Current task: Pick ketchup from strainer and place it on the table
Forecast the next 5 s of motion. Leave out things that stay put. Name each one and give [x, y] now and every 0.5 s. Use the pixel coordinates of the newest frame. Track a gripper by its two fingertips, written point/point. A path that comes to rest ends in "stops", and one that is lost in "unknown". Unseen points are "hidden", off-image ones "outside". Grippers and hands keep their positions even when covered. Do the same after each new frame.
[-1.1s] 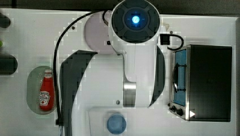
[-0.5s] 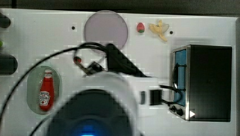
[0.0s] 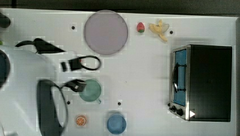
red ketchup bottle: hidden hidden [47, 92] [47, 92] [47, 92] [48, 92] [37, 93] [26, 94] [45, 86] [80, 72] [107, 61]
gripper: [78, 83]/[55, 71] [45, 94]/[24, 90] [37, 95]/[17, 95] [50, 94]/[32, 95] [55, 91]/[38, 91] [51, 93]/[40, 93] [39, 100]/[28, 97] [20, 99]/[5, 97] [38, 81]/[23, 79] [87, 64]/[73, 59] [124, 62]/[110, 59]

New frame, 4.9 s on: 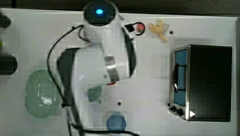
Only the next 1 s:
gripper: [119, 62]/[105, 58] [130, 68]/[118, 65] [128, 81]/[116, 78]

